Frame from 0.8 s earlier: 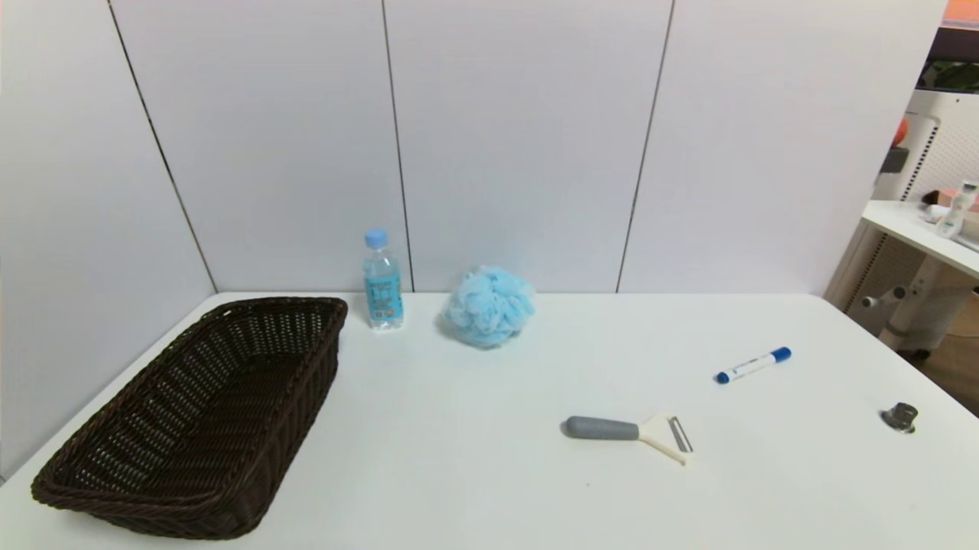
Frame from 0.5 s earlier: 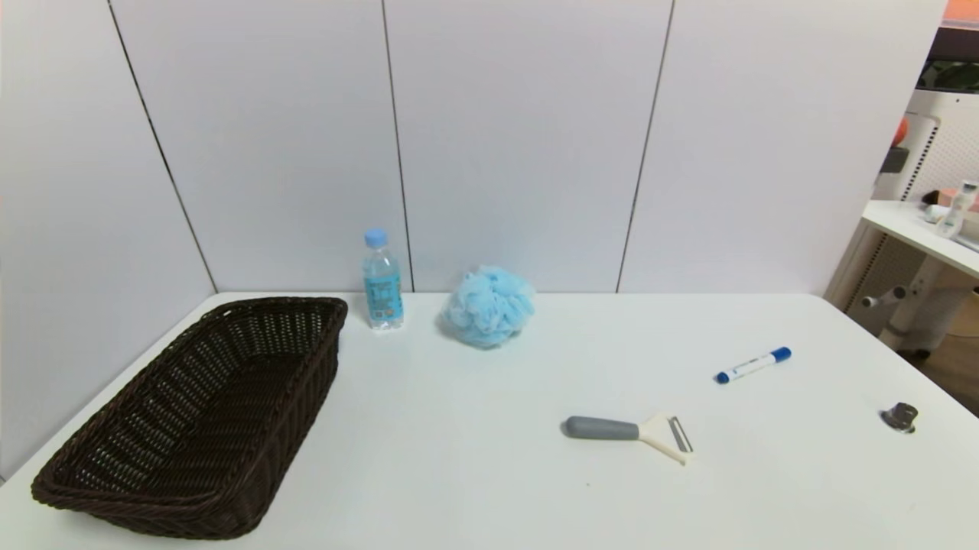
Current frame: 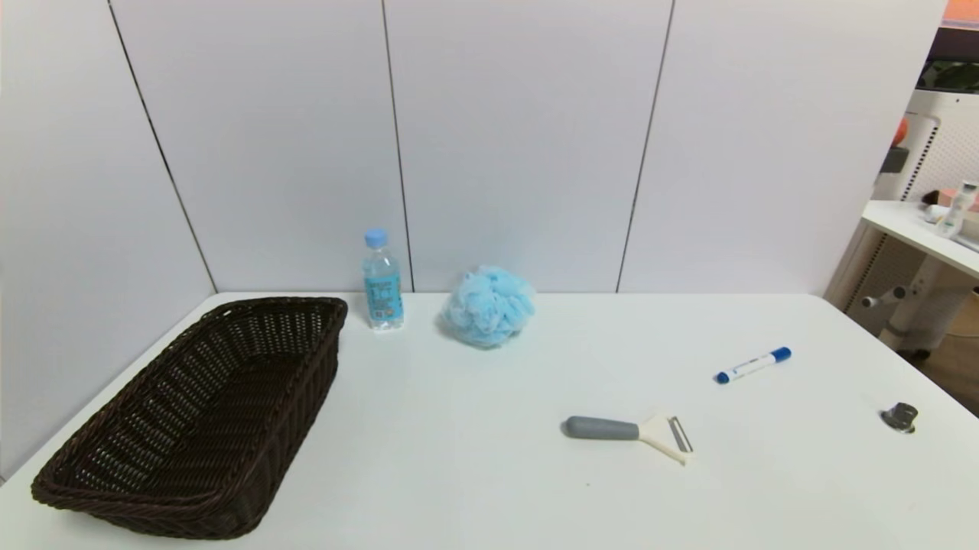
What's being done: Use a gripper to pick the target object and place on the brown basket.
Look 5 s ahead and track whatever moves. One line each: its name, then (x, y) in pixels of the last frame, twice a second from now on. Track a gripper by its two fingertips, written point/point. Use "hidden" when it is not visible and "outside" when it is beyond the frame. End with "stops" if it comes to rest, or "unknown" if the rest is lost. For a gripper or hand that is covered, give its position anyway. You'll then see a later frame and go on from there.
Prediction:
blue bath pouf: (489, 307) (489, 307) (489, 307) (489, 307) (489, 307) (489, 307) (489, 307) (488, 308) (493, 303) (494, 225) (397, 167)
black robot gripper: outside (8, 431)/(99, 452) (252, 287)/(320, 327) (448, 199)/(497, 249) (493, 239)/(537, 279) (485, 266)/(524, 300) (486, 287)/(515, 315) (498, 303)/(511, 317) (502, 298)/(511, 306) (494, 209)/(502, 216) (384, 147)/(390, 153)

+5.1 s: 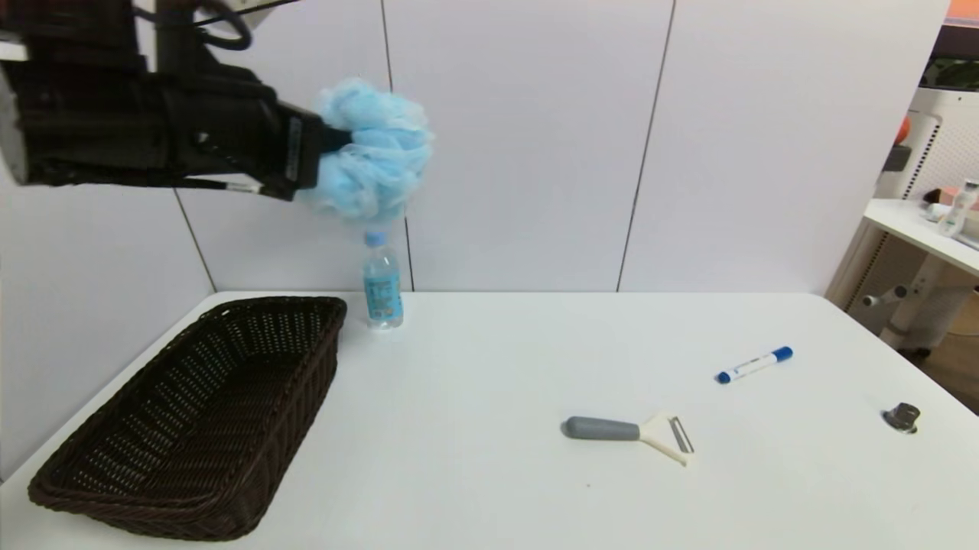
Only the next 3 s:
blue bath pouf: (364, 153) (212, 268) (222, 351) (234, 387) stops
black robot gripper: (347, 133)/(353, 137) (193, 246)/(202, 250) (177, 292)/(222, 307) (141, 328)/(213, 354) (32, 477)/(133, 529) outside outside

